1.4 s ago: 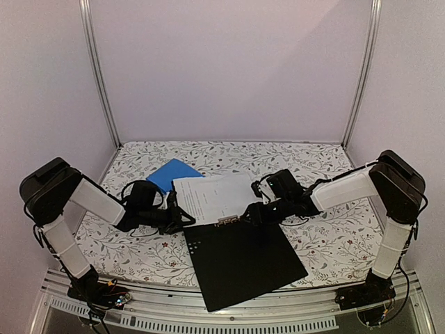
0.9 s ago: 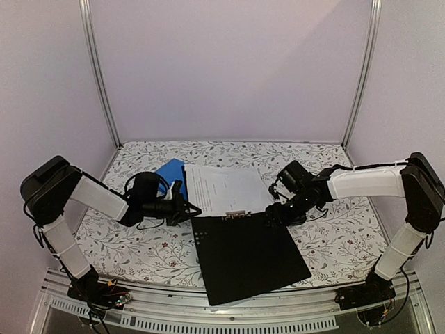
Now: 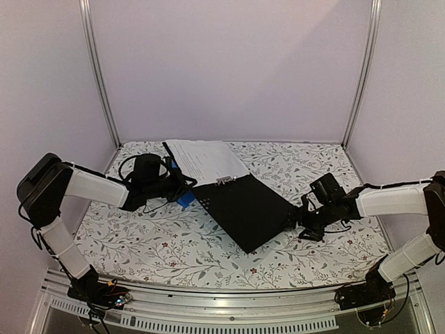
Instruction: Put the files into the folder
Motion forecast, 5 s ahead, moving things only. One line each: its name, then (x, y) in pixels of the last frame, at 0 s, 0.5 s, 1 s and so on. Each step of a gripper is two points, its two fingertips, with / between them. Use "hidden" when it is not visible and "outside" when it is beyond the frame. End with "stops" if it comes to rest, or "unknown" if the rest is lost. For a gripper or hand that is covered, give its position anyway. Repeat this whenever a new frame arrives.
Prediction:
teal folder with black lining: (227, 191) (230, 191) (235, 190) (245, 191) (252, 194) (258, 194) (266, 199) (279, 210) (282, 213) stops
white printed sheets: (207, 161) (210, 162) (212, 164) (235, 179) (244, 186) (247, 188) hidden hidden hidden hidden hidden
robot's left gripper: (196, 181)/(196, 181) (201, 184)/(201, 184) (203, 188)/(203, 188) (222, 204)/(222, 204) (231, 214)/(231, 214) (234, 214)/(234, 214) (237, 225)/(238, 225) (229, 232)/(239, 228) (215, 230)/(229, 228) (234, 230)/(250, 226) (242, 229)/(257, 223)
robot's right gripper: (281, 227)/(299, 236) (278, 213)/(293, 228) (283, 204)/(296, 220) (286, 180)/(299, 195) (281, 172)/(298, 186) (281, 161)/(302, 175) (278, 148)/(296, 165) (275, 156)/(295, 170) (295, 172)/(319, 181) (309, 189)/(331, 196) (308, 204)/(329, 211)

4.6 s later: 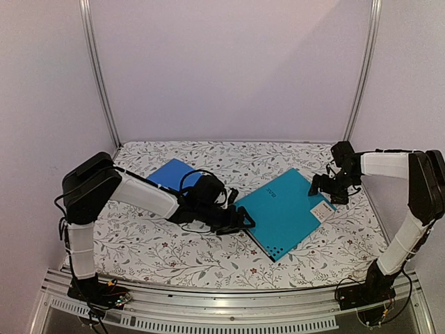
teal folder with black lining: (282, 213) (282, 210) (279, 207) (273, 207) (273, 207) (274, 208) (271, 209) (260, 210) stops
robot's left gripper: (240, 231)/(255, 226) (241, 225)/(256, 220) (237, 196)/(252, 192) (210, 185)/(230, 184) (212, 231)/(232, 231) (229, 229)/(248, 225) (231, 215)/(249, 208) (219, 189)/(237, 182) (192, 171)/(216, 170) (146, 156)/(174, 162) (134, 155)/(162, 161)
robot's right gripper: (309, 194)/(331, 202) (309, 207)/(329, 216) (304, 225)/(322, 236) (293, 225)/(315, 235) (302, 179)/(327, 185) (285, 184)/(307, 186) (287, 196)/(307, 200) (272, 206)/(292, 214) (290, 188)/(313, 192) (312, 164)/(337, 164) (319, 164)/(344, 163)

